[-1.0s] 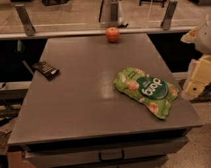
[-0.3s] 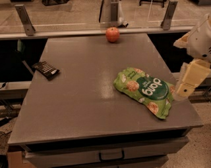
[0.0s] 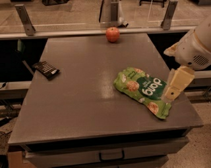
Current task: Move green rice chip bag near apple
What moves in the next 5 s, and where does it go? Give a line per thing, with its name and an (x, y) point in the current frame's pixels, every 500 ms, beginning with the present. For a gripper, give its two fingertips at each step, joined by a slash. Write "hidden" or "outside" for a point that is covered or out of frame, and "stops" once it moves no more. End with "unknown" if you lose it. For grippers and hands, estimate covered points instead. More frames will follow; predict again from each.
green rice chip bag: (147, 90) (147, 90) (147, 90) (148, 88) (149, 83) (154, 74) (160, 62) (158, 51) (156, 40) (148, 33) (142, 31)
robot gripper with yellow fingers: (166, 100)/(165, 52) (154, 103)/(156, 62) (145, 104)/(150, 72) (143, 97)/(147, 77) (146, 89)/(149, 77) (151, 80)/(154, 70) (158, 68)/(160, 58) (156, 56)/(158, 48) (154, 45)/(157, 37) (145, 37)/(148, 31) (137, 35)/(141, 30)

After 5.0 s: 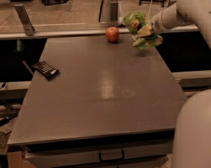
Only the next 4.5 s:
green rice chip bag: (142, 31) (142, 34) (142, 36) (140, 37) (138, 38) stops
robot gripper with yellow fingers: (137, 35)/(141, 30) (136, 37)/(140, 32) (136, 39)/(140, 34) (133, 40)/(138, 35) (129, 42)/(137, 33) (122, 41)/(140, 27) (130, 36)/(148, 22) (143, 32)/(161, 17) (158, 31)/(176, 12) (165, 30)/(183, 10)

